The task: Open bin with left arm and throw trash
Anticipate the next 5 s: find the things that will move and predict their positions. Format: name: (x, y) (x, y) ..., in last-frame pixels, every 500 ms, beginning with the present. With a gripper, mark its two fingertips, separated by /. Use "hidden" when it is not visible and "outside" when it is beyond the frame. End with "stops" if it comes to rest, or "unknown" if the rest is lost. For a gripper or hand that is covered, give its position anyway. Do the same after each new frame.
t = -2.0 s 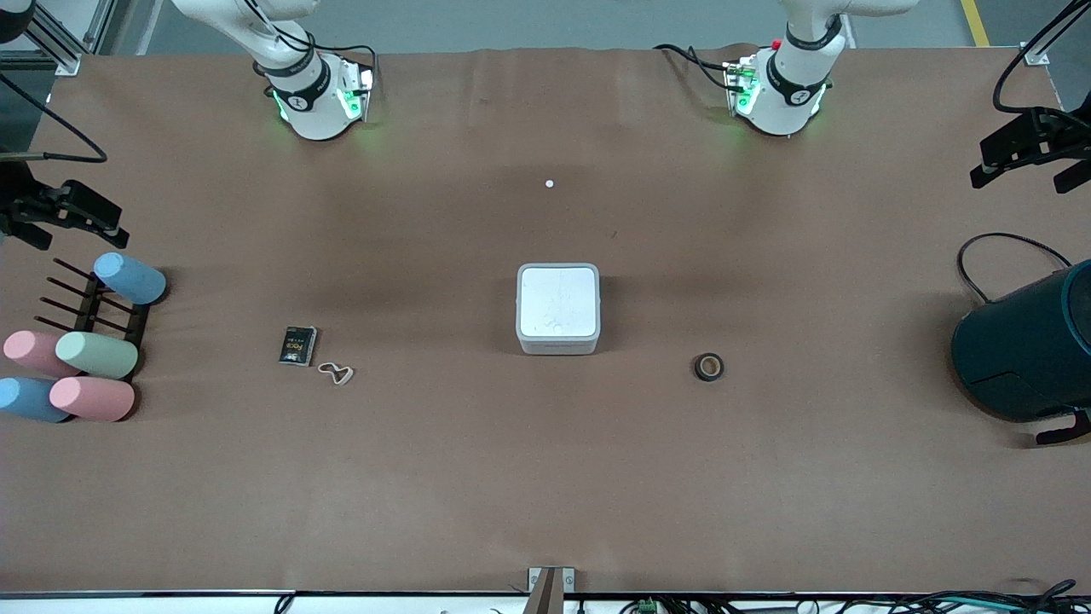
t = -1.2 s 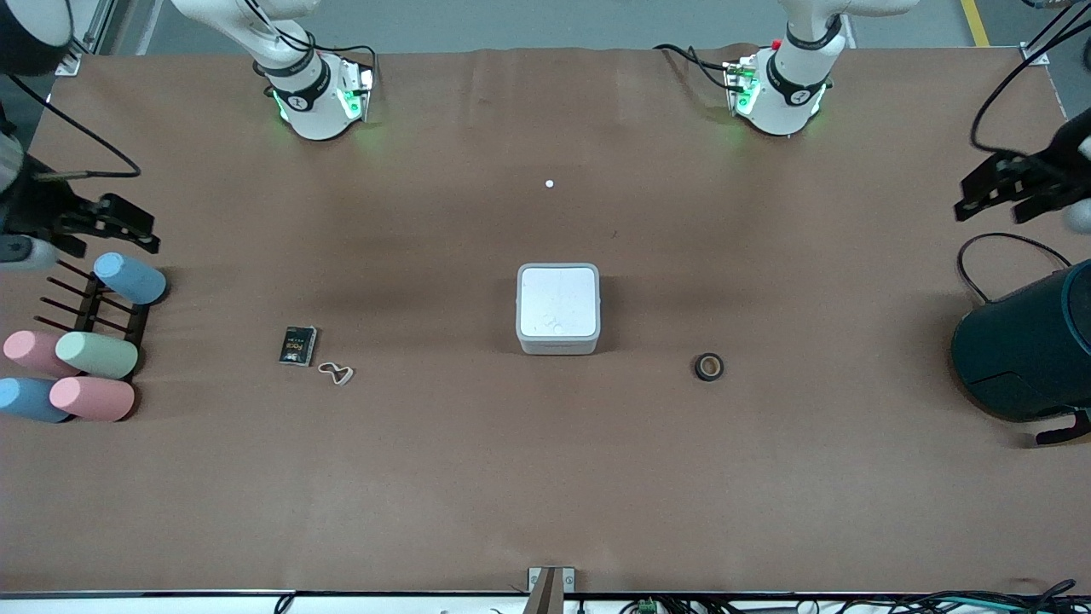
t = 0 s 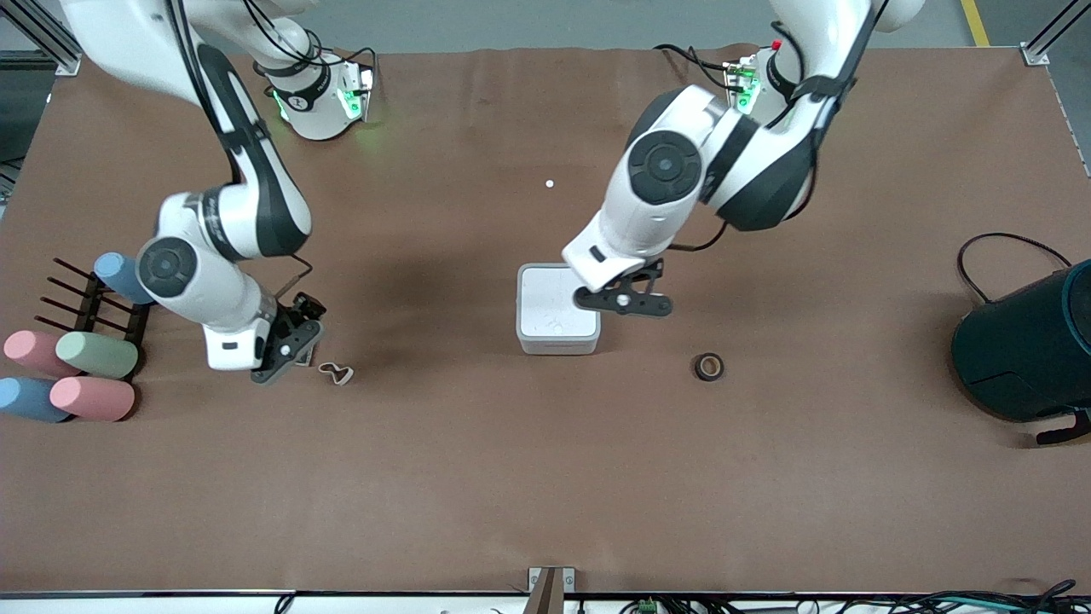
robot's left gripper: (608, 281)/(609, 281) (576, 310)/(577, 310) (563, 324)/(563, 324) (558, 330)/(558, 330) (555, 328)/(555, 328) (610, 314)/(614, 314) (707, 328)/(748, 328) (700, 346)/(752, 345) (692, 357)/(739, 356) (692, 368)/(737, 366) (698, 372)/(742, 369)
robot's right gripper: (280, 361)/(318, 327) (308, 369)/(337, 339) (317, 376)/(341, 351) (325, 384)/(346, 361) (329, 384)/(340, 371) (340, 372)/(342, 369) (403, 355)/(405, 353) (511, 305)/(515, 304) (544, 286)/(562, 282) (474, 317)/(519, 309) (388, 350)/(432, 339)

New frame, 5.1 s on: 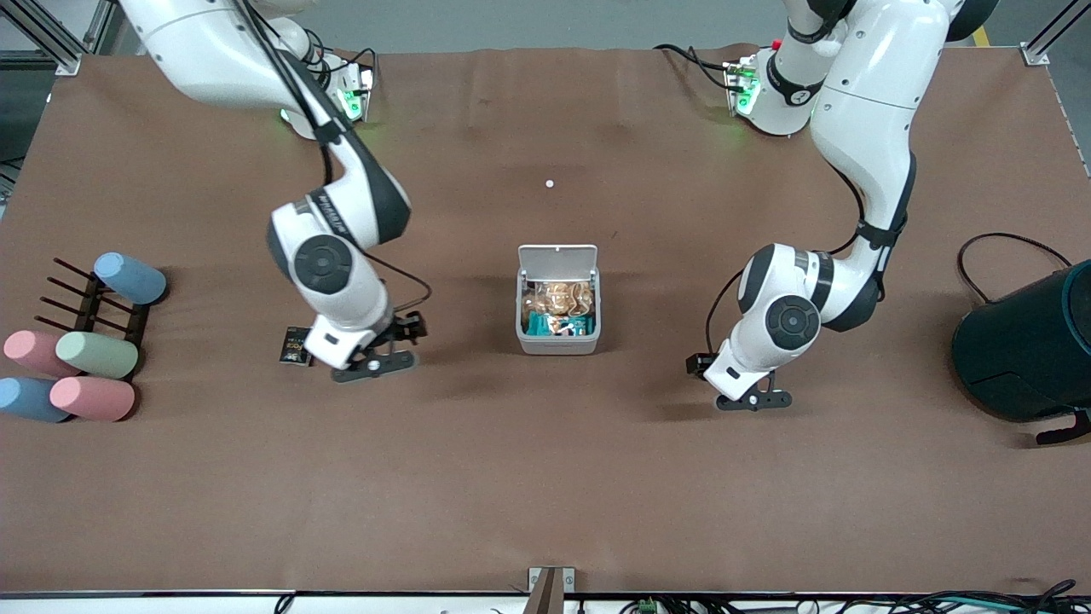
small black packet: (298, 346) (298, 346) (298, 346) (298, 346) (298, 346) (298, 346) (341, 338) (390, 328) (438, 319) (510, 301) (544, 297)
robot's left gripper: (698, 372)/(742, 369) (690, 371)/(735, 370) (694, 369)/(727, 367) (691, 369)/(717, 368) (593, 323)/(620, 320) (555, 295)/(581, 293) (558, 303)/(586, 301) (543, 311)/(593, 307) (696, 324)/(756, 320) (848, 289)/(916, 281) (910, 265)/(977, 252)
robot's right gripper: (368, 351)/(413, 341) (298, 349)/(343, 347) (275, 344)/(320, 345) (270, 341)/(313, 344) (280, 347)/(320, 348) (283, 349)/(316, 348) (294, 349)/(312, 349) (333, 344)/(352, 345) (428, 321)/(446, 325) (511, 295)/(531, 299) (539, 299)/(559, 303)

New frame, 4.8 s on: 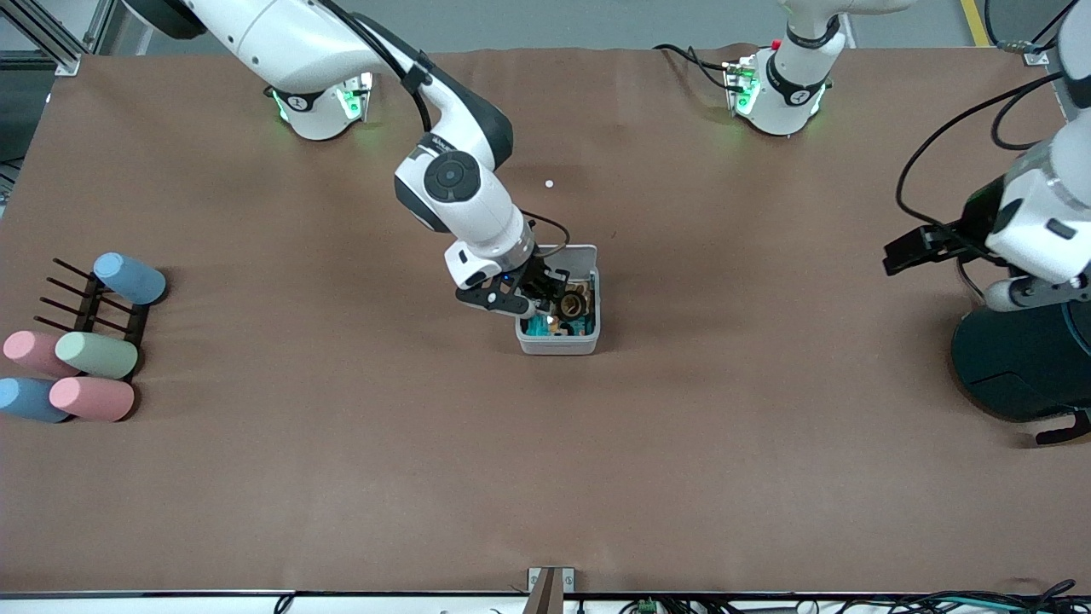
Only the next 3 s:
robot's left gripper: (891, 269)/(959, 257) (914, 252)/(982, 240) (905, 208)/(975, 198) (915, 198)/(985, 188) (942, 201)/(1011, 190) (956, 193)/(1033, 192) (956, 192)/(1034, 191)
robot's right gripper: (538, 295)/(557, 299) (536, 300)/(559, 305) (513, 302)/(557, 312) (393, 318)/(444, 323) (221, 301)/(281, 301) (95, 268)/(160, 267) (20, 250)/(91, 253)

